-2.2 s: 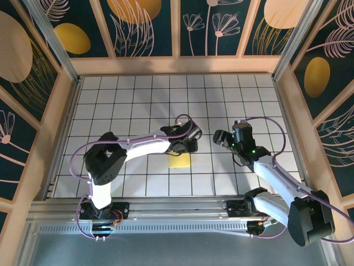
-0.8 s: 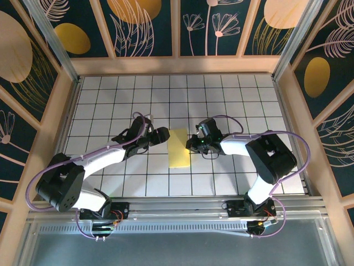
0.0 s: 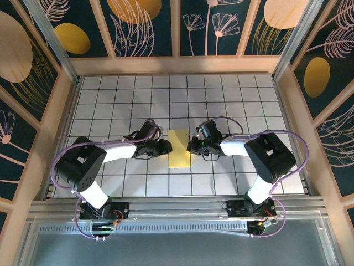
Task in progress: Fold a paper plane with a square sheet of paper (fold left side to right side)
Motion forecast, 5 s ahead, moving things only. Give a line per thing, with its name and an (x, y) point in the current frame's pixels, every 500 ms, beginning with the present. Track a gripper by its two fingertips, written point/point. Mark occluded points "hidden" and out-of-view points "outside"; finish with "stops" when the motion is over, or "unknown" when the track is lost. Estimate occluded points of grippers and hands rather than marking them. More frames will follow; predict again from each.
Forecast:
robot's left gripper: (167, 151)/(171, 149) (168, 152)/(173, 150) (168, 152)/(173, 150) (171, 152)/(175, 151) (170, 152)/(175, 150) (172, 151)/(173, 150) (173, 150)/(173, 150) (172, 152)/(173, 152) (173, 152)/(173, 152) (168, 151)/(173, 148) (167, 139)/(170, 138)
robot's right gripper: (188, 149)/(188, 150) (188, 149)/(188, 150) (188, 150)/(188, 150) (188, 149)/(188, 150) (188, 149)/(188, 149) (187, 149)/(188, 149) (183, 144)/(189, 144) (173, 173)/(183, 164) (172, 167)/(178, 160) (175, 166)/(175, 166) (180, 168)/(180, 167)

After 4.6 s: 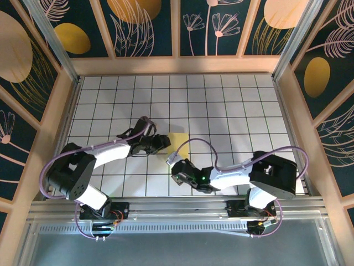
robot's left gripper: (164, 147)/(170, 144) (169, 140)/(172, 139) (178, 147)/(179, 147) (178, 147)/(179, 147) (178, 147)/(179, 147) (179, 147)/(179, 147) (179, 147)/(179, 147) (177, 144)/(180, 144) (172, 142)/(173, 142) (181, 157)/(181, 157) (181, 161)/(181, 161)
robot's right gripper: (175, 166)/(175, 166) (180, 168)/(180, 168) (179, 168)/(179, 168) (183, 165)/(183, 165) (187, 161)/(187, 161) stops

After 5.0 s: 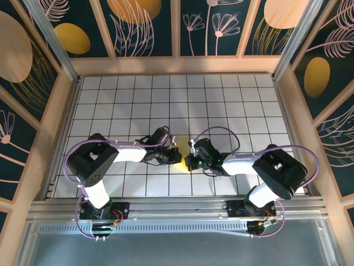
robot's right gripper: (186, 161)/(186, 161) (185, 161)/(186, 160) (187, 153)/(191, 152) (185, 170)/(186, 170) stops

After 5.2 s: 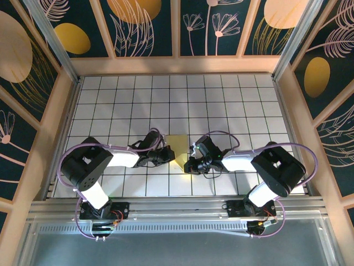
robot's left gripper: (174, 157)/(174, 157) (167, 153)/(167, 153) (160, 149)/(160, 149) (172, 156)/(172, 156) (172, 157)/(172, 157) (172, 157)/(172, 157) (172, 157)/(172, 157) (173, 157)/(173, 157) (175, 156)/(175, 156) (164, 146)/(170, 143) (161, 147)/(168, 143)
robot's right gripper: (185, 172)/(185, 172) (184, 172)/(184, 172) (184, 172)/(184, 172) (184, 172)/(184, 172) (184, 171)/(184, 171) (178, 164)/(178, 164) (176, 166)/(176, 166) (185, 173)/(185, 173) (192, 161)/(198, 162) (186, 154)/(193, 153) (185, 153)/(186, 153)

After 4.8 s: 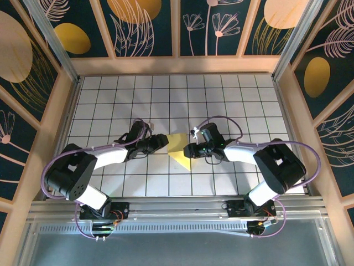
robot's left gripper: (161, 146)/(167, 142) (162, 148)/(169, 143) (169, 143)/(174, 139) (172, 140)/(172, 139) (173, 138)/(173, 138) (174, 139)/(174, 139) (174, 139)/(174, 139) (171, 141)/(175, 139) (149, 135)/(155, 130) (155, 148)/(160, 144) (172, 150)/(178, 148)
robot's right gripper: (184, 153)/(188, 152) (185, 151)/(185, 151) (187, 149)/(187, 149) (189, 149)/(194, 148) (178, 157)/(189, 153) (180, 163)/(190, 159) (183, 161)/(188, 159) (186, 160)/(186, 160) (186, 161)/(186, 161) (187, 164)/(187, 164) (189, 166)/(189, 166)

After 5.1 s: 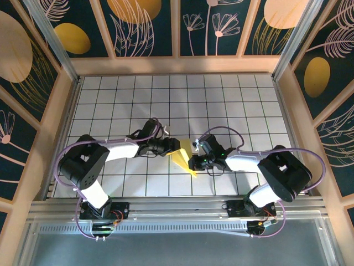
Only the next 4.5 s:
robot's right gripper: (189, 166)/(189, 166) (189, 166)/(189, 166) (189, 166)/(189, 166) (189, 166)/(189, 166) (188, 165)/(188, 165) (187, 159)/(191, 160) (187, 157)/(191, 158) (187, 157)/(189, 157) (189, 157)/(189, 157) (190, 157)/(190, 157)

